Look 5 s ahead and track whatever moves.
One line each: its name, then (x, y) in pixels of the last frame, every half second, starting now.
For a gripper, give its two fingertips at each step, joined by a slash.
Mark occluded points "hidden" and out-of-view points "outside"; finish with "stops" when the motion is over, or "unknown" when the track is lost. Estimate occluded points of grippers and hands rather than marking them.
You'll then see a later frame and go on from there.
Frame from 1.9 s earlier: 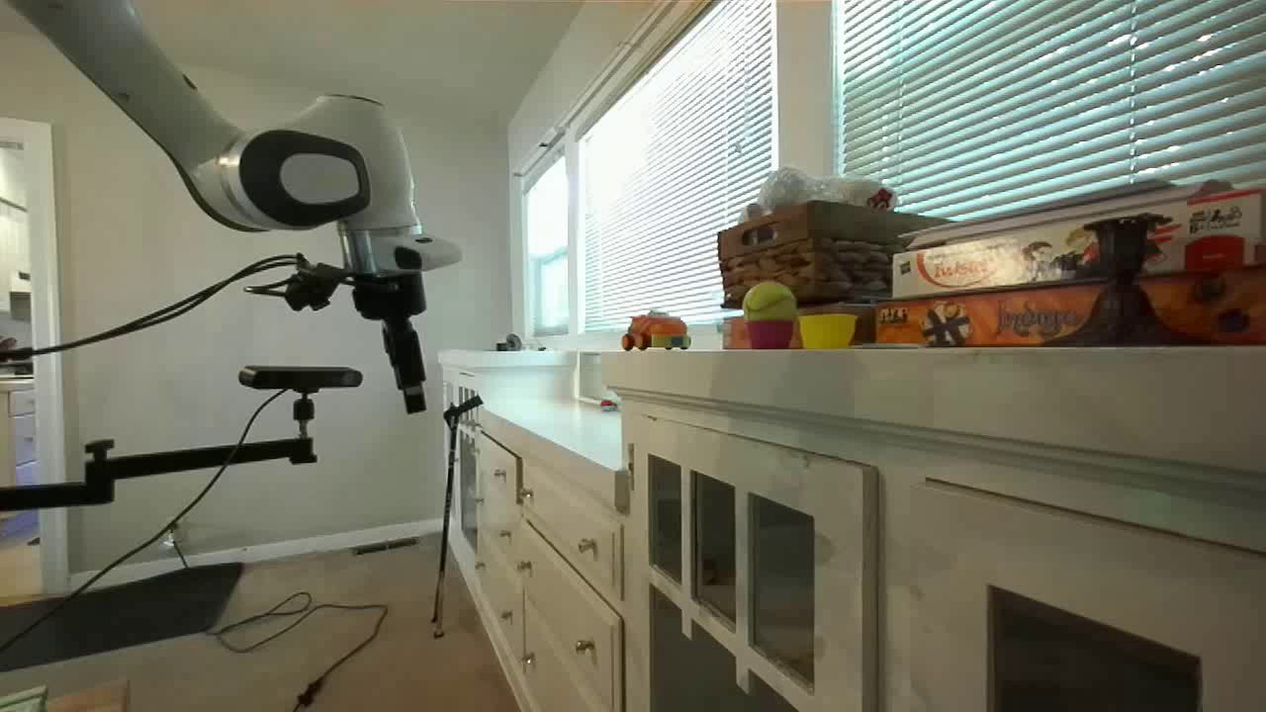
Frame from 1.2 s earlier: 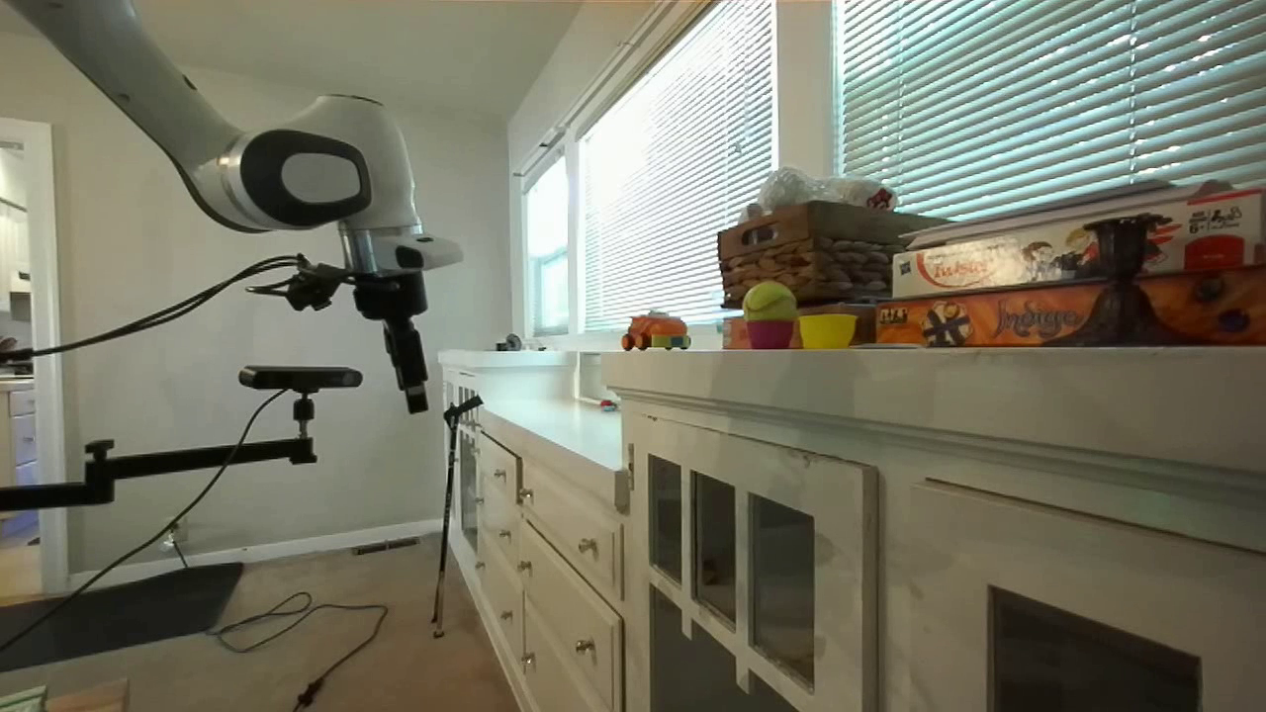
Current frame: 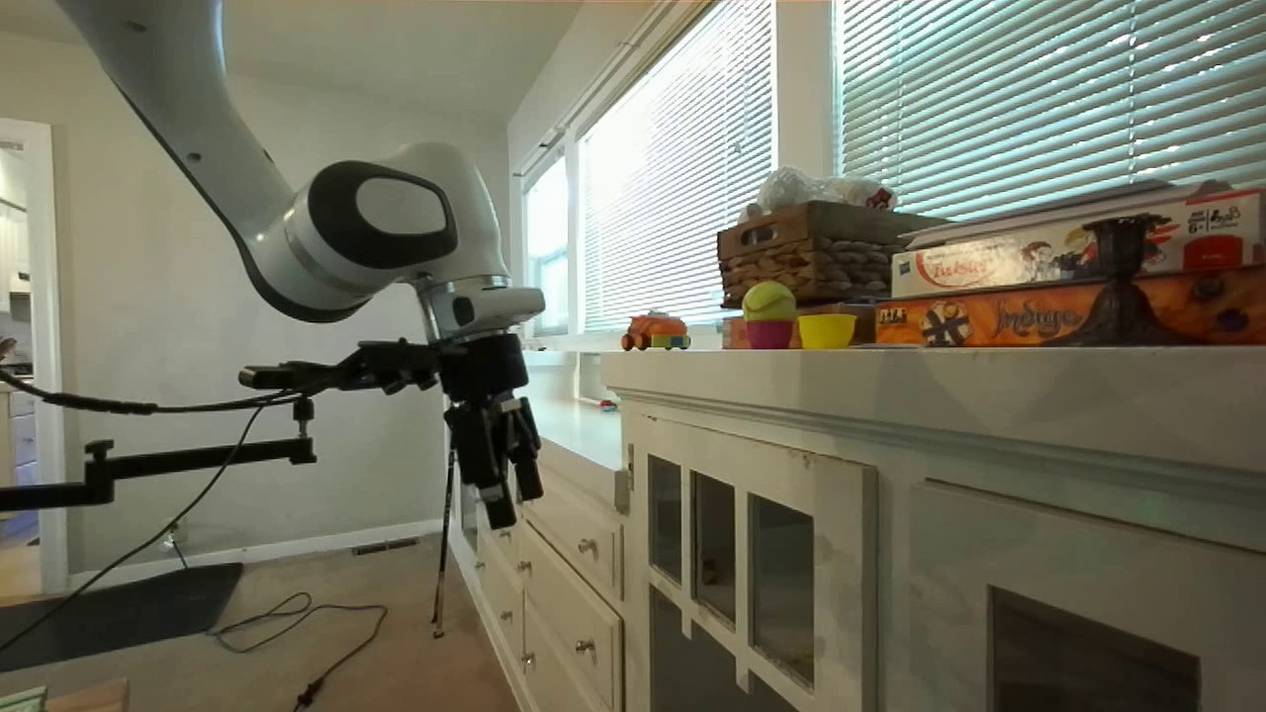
gripper: (508, 522)/(534, 497) (513, 540)/(542, 515) (506, 707)/(547, 662) outside outside outside outside outside outside outside outside

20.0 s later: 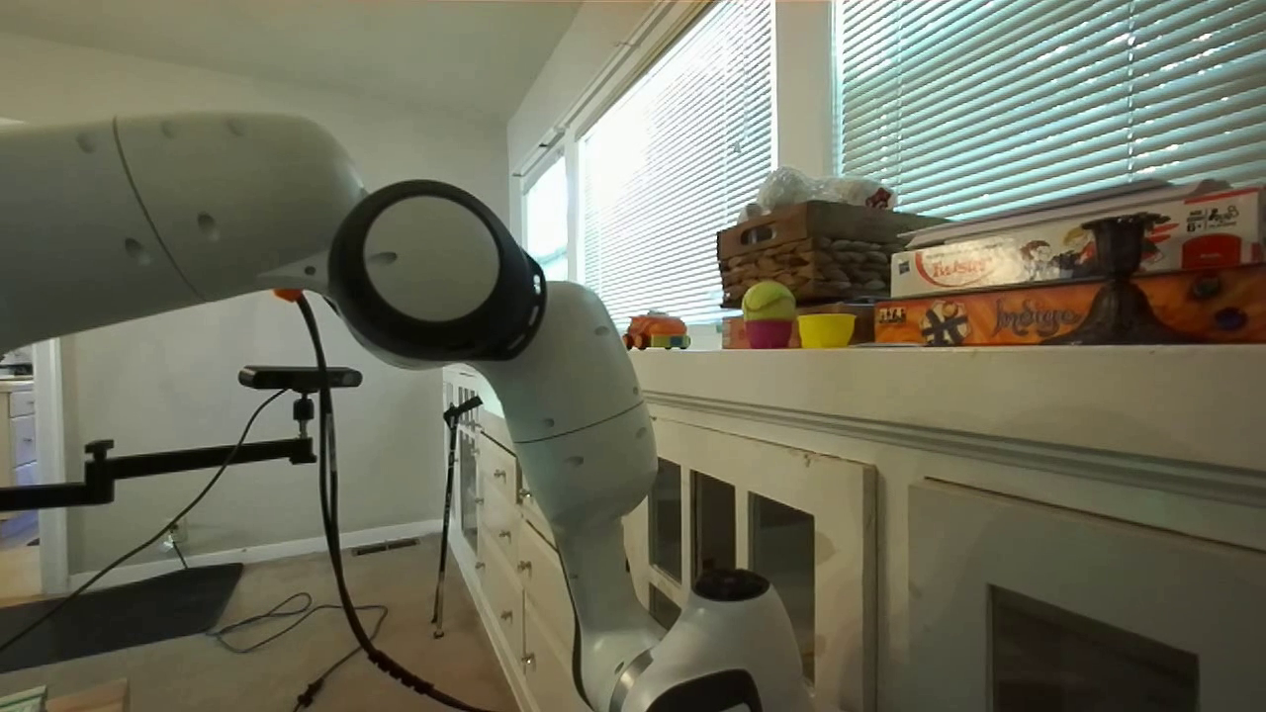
white glass-paned cabinet door: (746, 617) (738, 619) (728, 621) (717, 623) (710, 624) (703, 625) (690, 626) (665, 628) (638, 630) (617, 631) (609, 631)

